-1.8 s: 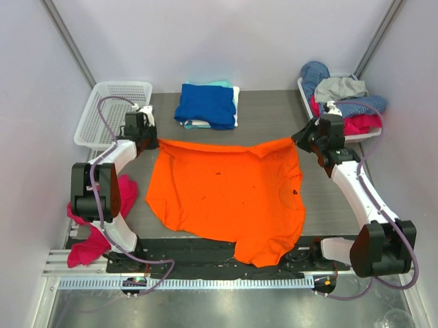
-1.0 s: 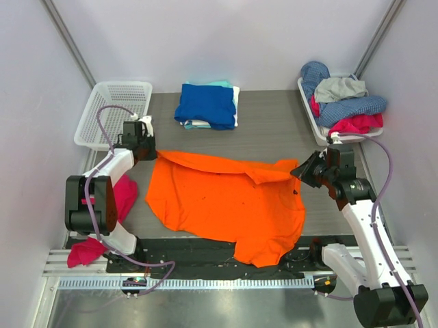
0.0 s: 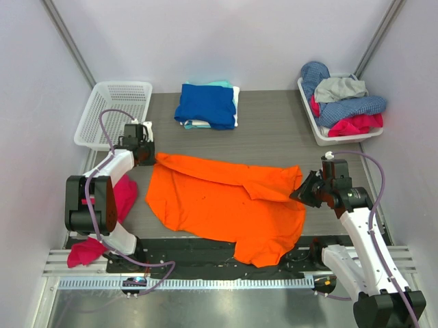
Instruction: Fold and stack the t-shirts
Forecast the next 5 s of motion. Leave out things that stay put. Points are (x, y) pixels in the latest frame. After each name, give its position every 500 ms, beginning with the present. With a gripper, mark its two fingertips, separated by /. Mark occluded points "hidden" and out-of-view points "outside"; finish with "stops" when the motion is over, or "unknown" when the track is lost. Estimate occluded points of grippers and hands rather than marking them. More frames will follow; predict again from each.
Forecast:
orange t-shirt: (229, 204) (229, 204) (229, 204) (229, 204) (229, 203) (229, 200) (230, 186) (231, 180) stops
robot's left gripper: (153, 162)/(153, 162) (143, 164)/(158, 163) (142, 143)/(165, 142) (185, 151)/(207, 155) (182, 166)/(203, 169) (182, 165)/(203, 168) (182, 155)/(203, 158) (180, 149)/(201, 153) (173, 143)/(196, 144) (167, 171)/(189, 171) (159, 186)/(181, 185)
robot's right gripper: (292, 196)/(292, 196) (287, 195)/(304, 206) (283, 170)/(302, 182) (254, 163)/(276, 167) (256, 175)/(278, 177) (252, 169)/(274, 171) (255, 150)/(276, 151) (258, 143)/(279, 143) (265, 135)/(288, 139) (270, 174)/(288, 180) (267, 167)/(284, 174)

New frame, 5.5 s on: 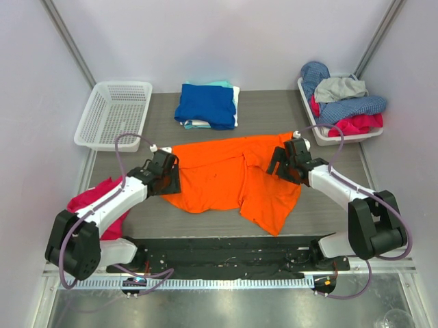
robot's left gripper: (167, 191)/(178, 190) (173, 194)/(183, 193) (175, 190)/(183, 189) (175, 191)/(182, 190) (179, 191)/(179, 191) (179, 188)/(179, 188) (180, 187)/(180, 187) (179, 189)/(179, 189) (178, 190)/(178, 190) (174, 192)/(174, 192) (165, 192)/(165, 192)
robot's right gripper: (268, 171)/(285, 178) (268, 172)/(286, 178) (268, 172)/(286, 179) (269, 173)/(287, 179) (270, 174)/(288, 180) (271, 183)/(292, 191) (273, 217)/(291, 227) (269, 225)/(283, 233) (274, 229)/(284, 235) (276, 231)/(276, 231) (285, 218)/(285, 218)

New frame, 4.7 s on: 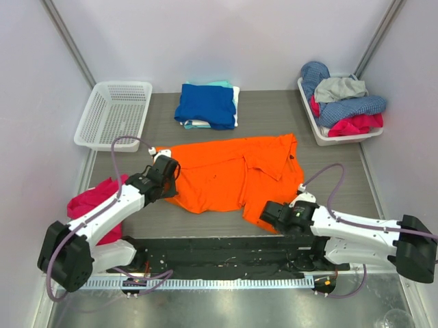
orange t-shirt: (233, 178) (232, 176) (231, 174) (230, 172) (228, 168) (227, 166) stops
robot's left gripper: (171, 191)/(172, 191) (162, 193)/(162, 193) (154, 192)/(154, 192) (148, 191)/(148, 190) (144, 184)/(144, 184) (151, 167)/(151, 167) (150, 164)/(150, 164) (150, 161)/(150, 161) (152, 162)/(152, 162) (138, 148)/(160, 140) (139, 166)/(162, 158)
robot's right gripper: (280, 227)/(280, 227) (290, 213)/(290, 213) (297, 204)/(297, 204) (300, 201)/(300, 201) (295, 176)/(295, 176) (284, 151)/(284, 151) (284, 143)/(284, 143) (281, 136)/(281, 136) (278, 134)/(278, 134) (276, 116)/(288, 125) (263, 136)/(276, 143)

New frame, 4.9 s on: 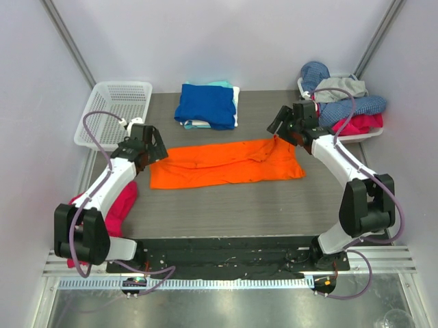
robot's left gripper: (139, 161)/(161, 153) (140, 170)/(162, 161) (140, 172)/(162, 163) (140, 174)/(162, 166) (139, 176)/(162, 168) (137, 177)/(160, 168) (140, 173)/(163, 166) (141, 168)/(164, 162) (147, 157)/(170, 154) (128, 144)/(151, 138) (126, 149)/(148, 141)
robot's right gripper: (268, 129)/(282, 137) (252, 151)/(265, 158) (247, 153)/(259, 160) (247, 160)/(260, 167) (247, 160)/(260, 167) (237, 131)/(250, 138) (246, 154)/(260, 159) (232, 162)/(248, 164) (233, 160)/(250, 164) (189, 168)/(207, 168) (183, 176)/(200, 174)

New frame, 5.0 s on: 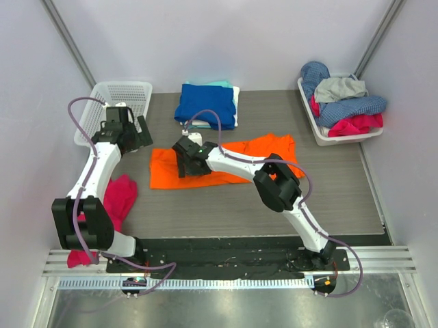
orange t-shirt: (227, 163) (238, 180) (244, 190) (245, 192) (245, 192) (245, 192) (243, 186) (241, 174) (240, 169) stops
robot's left gripper: (126, 149)/(148, 141) (127, 153)/(149, 145) (141, 152)/(163, 146) (220, 139)/(238, 143) (249, 148)/(264, 150) (264, 156)/(278, 159) (267, 160)/(268, 160) (244, 135)/(247, 134) (241, 125)/(257, 121) (192, 153)/(212, 153) (176, 200)/(196, 199)
robot's right gripper: (183, 176)/(200, 174) (202, 200)/(219, 196) (234, 201)/(253, 198) (264, 166)/(283, 173) (268, 168)/(286, 175) (273, 167)/(291, 175) (276, 168)/(294, 176) (276, 171)/(294, 180) (265, 201)/(283, 208) (241, 212)/(257, 218) (230, 214)/(244, 220)

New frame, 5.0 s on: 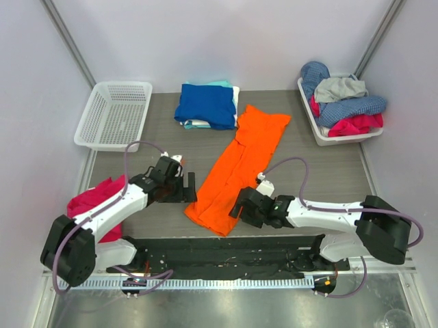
robot's left gripper: (175, 200)/(196, 199) (181, 208)/(192, 207) (190, 214)/(191, 213) (189, 214)/(189, 214) (185, 215)/(194, 214) (190, 200)/(206, 199) (205, 185)/(221, 186) (211, 169)/(226, 171) (217, 164)/(221, 164) (220, 165)/(221, 165) (216, 164)/(230, 164)
robot's right gripper: (230, 214)/(245, 220) (226, 215)/(232, 218) (234, 220)/(234, 220) (240, 221)/(241, 222) (242, 222)/(250, 225) (247, 214)/(259, 220) (267, 192)/(279, 199) (262, 175)/(273, 181) (263, 174)/(263, 174) (268, 177)/(268, 177) (266, 176)/(276, 181)

